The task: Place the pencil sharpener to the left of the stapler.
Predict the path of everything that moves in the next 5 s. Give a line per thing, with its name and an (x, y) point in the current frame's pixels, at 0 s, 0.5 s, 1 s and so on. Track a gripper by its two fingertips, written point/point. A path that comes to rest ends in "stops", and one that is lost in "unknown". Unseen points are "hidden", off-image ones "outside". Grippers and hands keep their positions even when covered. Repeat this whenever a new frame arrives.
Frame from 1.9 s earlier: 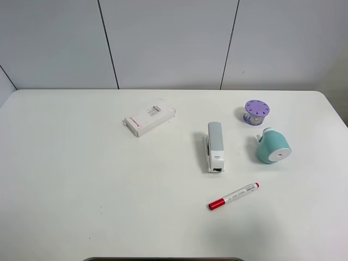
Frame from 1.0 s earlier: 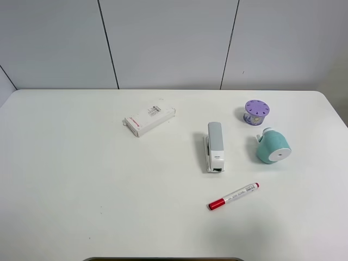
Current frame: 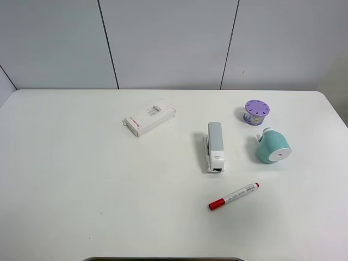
teal pencil sharpener: (273, 146) (273, 146) (273, 146) (273, 146) (273, 146) (273, 146) (273, 146) (273, 146) (273, 147) (274, 147) (277, 135)
black robot gripper: outside (342, 116)/(347, 114) (314, 113)/(347, 110) (295, 124)/(330, 121) (276, 135)/(312, 132) (257, 146)/(294, 144) (253, 156)/(290, 153) (252, 157)/(288, 153) (255, 156)/(286, 153) (258, 155)/(285, 151) (261, 142)/(289, 138)

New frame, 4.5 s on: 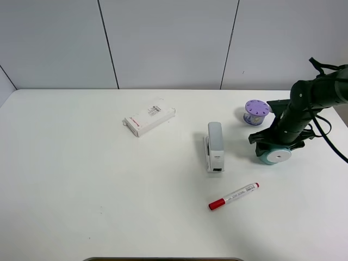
teal pencil sharpener: (273, 147) (277, 135) (271, 118) (253, 100) (217, 96) (176, 108) (171, 126) (170, 134) (170, 141) (171, 145) (171, 145)
black robot gripper: (258, 156)/(284, 152) (261, 142)/(289, 139) (254, 124)/(284, 121) (233, 103)/(267, 102) (197, 99)/(232, 99) (158, 114)/(190, 113) (155, 132)/(184, 130) (155, 143)/(183, 140) (157, 150)/(184, 149) (157, 153)/(184, 152) (157, 154)/(184, 153)

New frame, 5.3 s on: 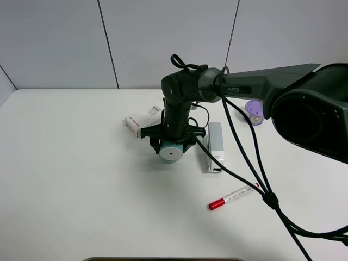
black robot gripper: (157, 154)/(184, 153) (156, 154)/(184, 153) (154, 154)/(185, 152) (150, 153)/(187, 151) (150, 142)/(189, 141) (156, 108)/(199, 105) (180, 76)/(226, 73) (246, 54)/(294, 48) (298, 42)/(347, 36) outside outside

